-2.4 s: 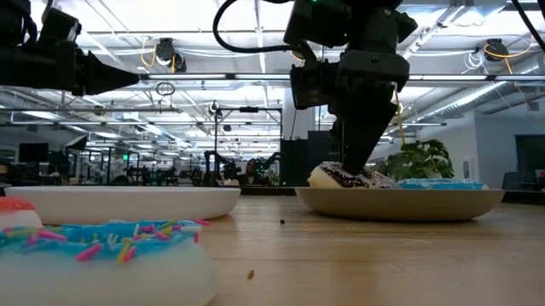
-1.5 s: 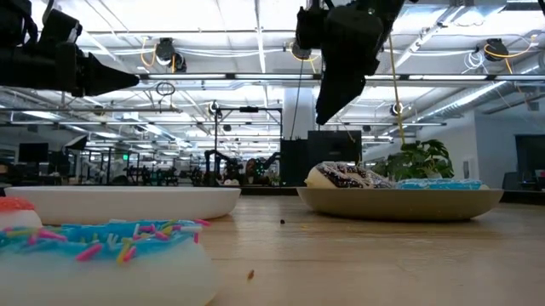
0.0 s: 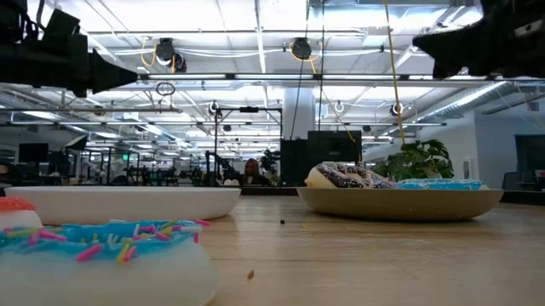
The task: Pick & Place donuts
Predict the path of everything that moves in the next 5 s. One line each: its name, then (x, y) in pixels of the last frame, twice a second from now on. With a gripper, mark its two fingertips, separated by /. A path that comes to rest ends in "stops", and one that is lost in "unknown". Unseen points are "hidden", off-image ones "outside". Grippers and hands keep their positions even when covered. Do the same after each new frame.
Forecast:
robot's left gripper: (139, 77)/(140, 76) (139, 50)/(138, 46) (152, 10)/(150, 5) (147, 46)/(143, 43) outside outside outside outside outside outside outside
robot's right gripper: (419, 48)/(419, 48) (418, 43)/(418, 43) (410, 60)/(410, 60) (410, 70)/(410, 70) (414, 57)/(414, 57) stops

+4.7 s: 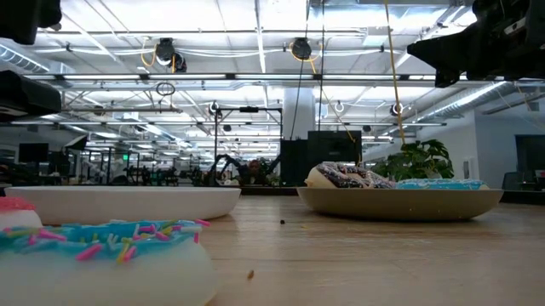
white donut with pink sprinkles: hidden hidden (19, 21) (45, 36) (59, 44) (116, 101) (169, 158) (174, 185) (169, 196) stops
robot's left gripper: outside outside outside (44, 44)/(42, 43) (51, 47)/(49, 46) (135, 93)/(134, 93) (167, 166)/(166, 167) (169, 191)/(169, 191) (168, 199)/(161, 204) (171, 149)/(158, 152) (161, 8)/(160, 7)

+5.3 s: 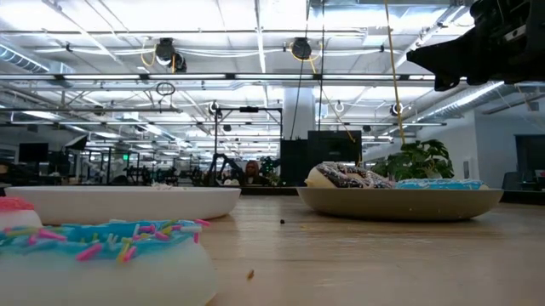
robot's left gripper: outside outside (131, 46)/(131, 46) (125, 73)/(125, 73) (126, 83)/(125, 83) (125, 91)/(123, 90) (122, 63)/(121, 63) outside outside outside outside

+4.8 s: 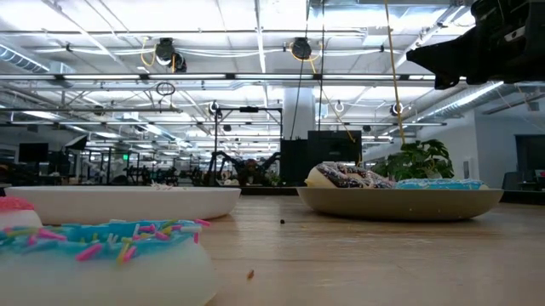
white donut with brown sprinkles: hidden hidden hidden hidden hidden hidden hidden hidden (77, 2) (77, 36) (78, 47)
robot's left gripper: outside outside outside outside outside outside outside outside outside (83, 38)/(82, 37) (82, 44)/(82, 43)
robot's right gripper: (413, 68)/(413, 68) (413, 68)/(413, 68) (413, 67)/(413, 67) (413, 66)/(413, 66) (413, 55)/(413, 55) (413, 55)/(413, 55) (413, 55)/(413, 55) (413, 55)/(413, 55) (413, 60)/(413, 60) stops

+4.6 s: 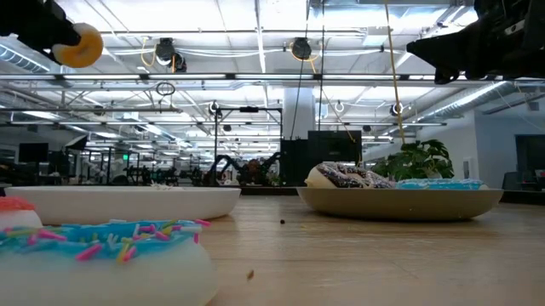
white donut with pink sprinkles: (169, 196) (169, 196) (169, 196) (169, 196) (169, 196) (167, 196) (158, 196) stops
white donut with brown sprinkles: (77, 45) (78, 48) (94, 43) (112, 101) (116, 156) (110, 199) (110, 177) (150, 93) (151, 28) (122, 115) (108, 174)
white plate: (123, 204) (123, 204) (123, 204) (123, 204) (123, 204) (122, 204) (112, 205) stops
robot's left gripper: (82, 42)/(81, 41) (83, 44)/(82, 43) (102, 38)/(102, 38) (137, 73)/(136, 72) (117, 190)/(116, 191) (121, 210)/(114, 212) (111, 194)/(97, 195) (159, 58)/(151, 48) outside (120, 146)/(118, 146) (124, 182)/(101, 189)

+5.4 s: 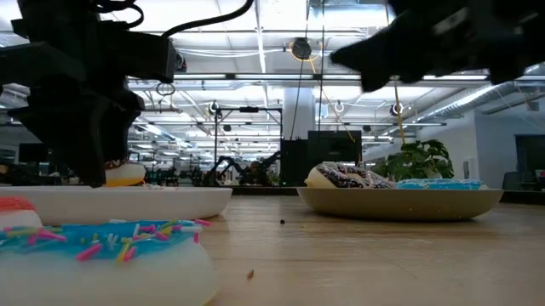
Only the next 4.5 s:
white donut with brown sprinkles: (115, 174) (101, 170) (108, 173) (121, 173) (134, 173) (136, 200) stops
robot's left gripper: (121, 182)/(97, 190) (108, 177)/(83, 185) (115, 180)/(94, 186) (141, 175)/(125, 177) (153, 168)/(137, 168) (141, 171)/(120, 170) (157, 131)/(137, 126) outside (95, 47)/(94, 46) (104, 30)/(104, 30)
robot's right gripper: (325, 68)/(325, 68) (218, 119)/(218, 119) (154, 145)/(154, 145) (150, 143)/(150, 143) (155, 159)/(155, 159) (157, 168)/(157, 168) (247, 32)/(247, 32) outside (419, 2)/(419, 2) (411, 24)/(411, 24)

